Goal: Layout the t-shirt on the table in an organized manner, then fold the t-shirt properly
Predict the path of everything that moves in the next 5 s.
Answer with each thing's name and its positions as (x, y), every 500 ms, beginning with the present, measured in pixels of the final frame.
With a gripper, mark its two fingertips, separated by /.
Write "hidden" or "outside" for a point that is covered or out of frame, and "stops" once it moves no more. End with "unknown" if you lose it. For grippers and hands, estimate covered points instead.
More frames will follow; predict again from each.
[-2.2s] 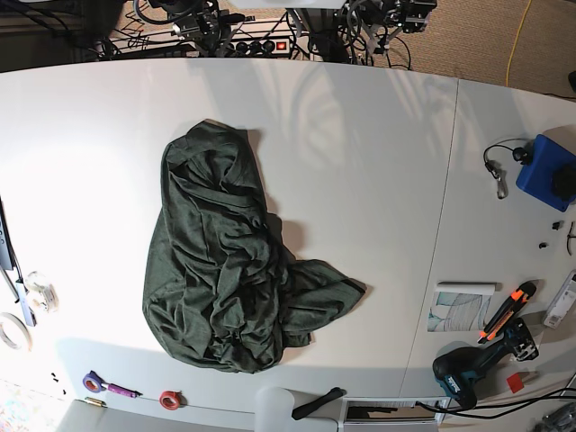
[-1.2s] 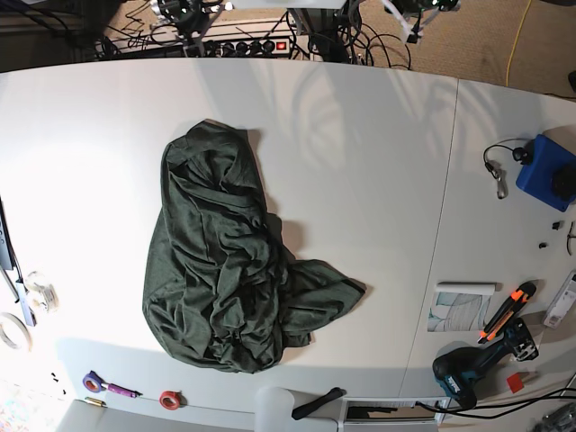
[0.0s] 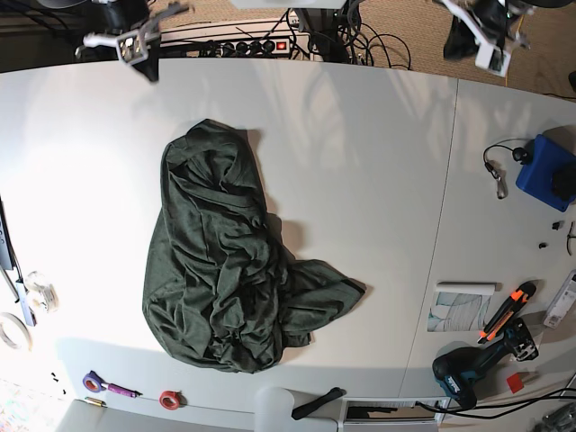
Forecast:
dark green long-sleeved t-shirt: (234, 263) (234, 263) (234, 263) (234, 263) (236, 263) (240, 263) (241, 264) (241, 265) (241, 271) (269, 286) (315, 305)
robot's left gripper: (449, 63)/(448, 63) (427, 130)/(426, 130) (445, 155)/(415, 138) (440, 151)/(410, 137) (430, 165)/(406, 154) (353, 183)/(331, 168) (281, 220)/(261, 206) (244, 227)/(242, 225) (254, 295)/(252, 294) (345, 380)/(343, 379) outside
robot's right gripper: (154, 70)/(153, 70) (151, 137)/(150, 137) (187, 141)/(159, 150) (185, 133)/(159, 140) (195, 127)/(194, 128) (241, 103)/(240, 104) (241, 98)/(240, 98) (241, 98)/(240, 98) (244, 141)/(243, 142) (352, 197)/(352, 198) (404, 204)/(404, 204)

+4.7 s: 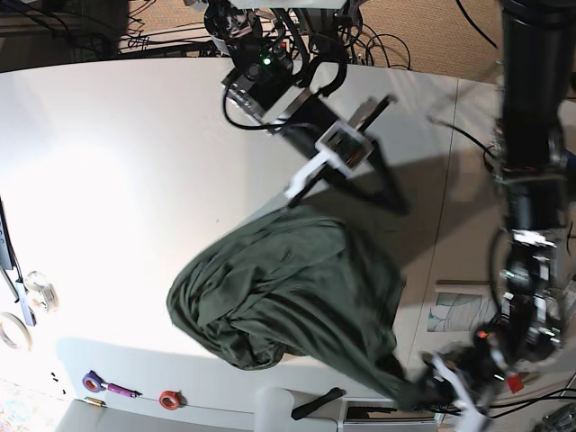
dark green long-sleeved t-shirt: (295, 293) (328, 313) (312, 307) (291, 273) (274, 251) (263, 249) (252, 247) (245, 243) (235, 241) (226, 241) (225, 239)
robot's left gripper: (400, 413)/(398, 412) (458, 426)/(456, 425) (435, 355)/(434, 353) (303, 169)/(303, 166) (116, 251)/(115, 247) (143, 273)/(126, 236) (148, 263)/(132, 226) (164, 269)/(146, 233) (218, 328)/(198, 305) (267, 343)/(244, 327) (275, 331)/(251, 320)
robot's right gripper: (399, 207)/(398, 207) (397, 201)/(396, 202) (327, 193)/(326, 194) (182, 206)/(181, 206) (75, 179)/(75, 179) (108, 174)/(92, 175) (140, 175)/(114, 180) (144, 181)/(142, 182) (90, 162)/(88, 162) (98, 155)/(96, 156) (108, 131)/(106, 131)

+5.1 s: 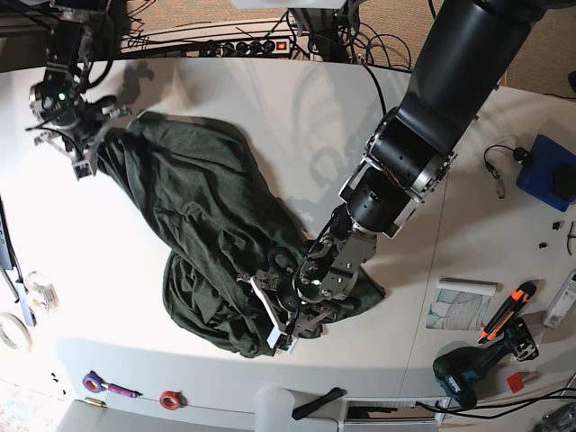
dark green long-sleeved t-shirt: (225, 239) (191, 212) (190, 212) (194, 212) (196, 213) (198, 214) (202, 215) (216, 213) (259, 203) (261, 205) (262, 206)
robot's left gripper: (272, 330)/(247, 319) (262, 325)/(237, 316) (212, 296)/(196, 284) (192, 273)/(178, 250) (177, 262)/(162, 237) (180, 260)/(180, 259) (251, 272)/(238, 252) (277, 251)/(276, 250) (335, 245)/(318, 225) (313, 315)/(288, 294) (308, 306)/(302, 301)
robot's right gripper: (109, 121)/(107, 122) (70, 74)/(68, 75) (72, 78)/(70, 79) (80, 89)/(78, 90) (99, 104)/(97, 105) (100, 105)/(98, 106) (115, 133)/(113, 134) (123, 139)/(121, 140) (119, 177)/(117, 177) (117, 175)/(115, 175) (117, 171)/(115, 171)

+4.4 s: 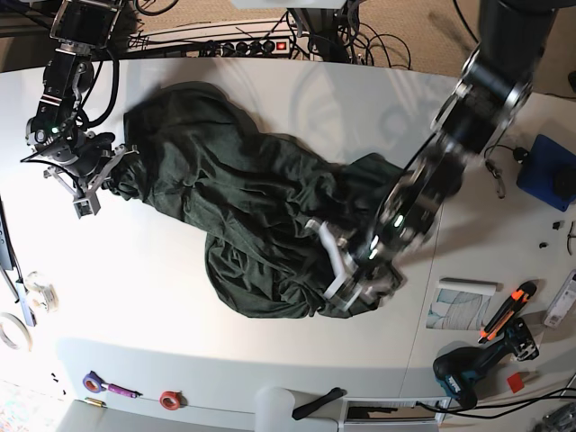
dark green long-sleeved t-shirt: (261, 205) (262, 206) (263, 207) (269, 221) (274, 234) (269, 230) (262, 230) (266, 215) (280, 190) (281, 194) (281, 221)
robot's left gripper: (328, 302)/(302, 281) (319, 309)/(298, 293) (278, 310)/(276, 307) (357, 368)/(355, 367) (387, 327)/(385, 325) (384, 286)/(382, 284) (389, 285)/(386, 283) (362, 227)/(360, 224) (397, 209)/(394, 206) (403, 217)/(400, 214) (383, 354)/(380, 351)
robot's right gripper: (117, 175)/(115, 175) (117, 170)/(115, 170) (117, 172)/(115, 172) (114, 206)/(112, 207) (107, 254)/(105, 254) (111, 252)/(109, 253) (108, 254)/(106, 255) (75, 240)/(73, 241) (117, 178)/(115, 180) (155, 155)/(153, 156) (123, 298)/(120, 299)

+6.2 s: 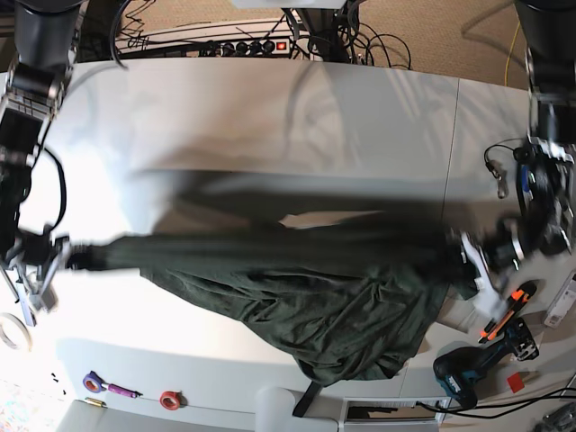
dark green long-sleeved t-shirt: (309, 286) (299, 268) (290, 250) (274, 235) (248, 225) stops
roll of masking film: (455, 301) (454, 297) (453, 292) (452, 289) stops
robot's left gripper: (431, 296)/(429, 295) (412, 216)/(410, 215) (416, 199)/(414, 198) (417, 207)/(408, 203) (418, 214)/(407, 208) (330, 203)/(317, 186) (289, 185)/(279, 165) (302, 235)/(301, 235) (401, 283)/(401, 282) (435, 268)/(416, 252) (421, 260)/(400, 242)
robot's right gripper: (91, 266)/(89, 267) (103, 163)/(102, 163) (93, 165)/(92, 165) (71, 164)/(69, 165) (41, 169)/(39, 170) (37, 171)/(35, 171) (43, 172)/(41, 173) (43, 172)/(41, 173) (36, 173)/(34, 173) stops

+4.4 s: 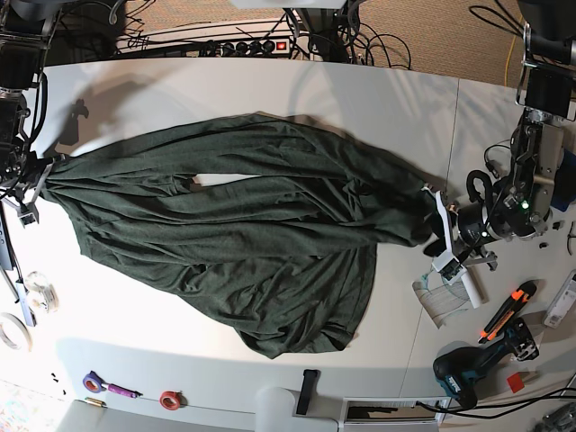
dark green long-sleeved t-shirt: (244, 225) (244, 225) (244, 225) (241, 227) (237, 233) (233, 241) (233, 239) (233, 239) (233, 238) (233, 235) (232, 233)
robot's left gripper: (424, 258)/(413, 247) (425, 258)/(404, 240) (410, 270)/(409, 270) (316, 296)/(315, 295) (139, 416)/(139, 415) outside (324, 296)/(300, 278) (435, 253)/(414, 240) (424, 210)/(422, 210) (438, 172)/(436, 171) (447, 127)/(445, 126)

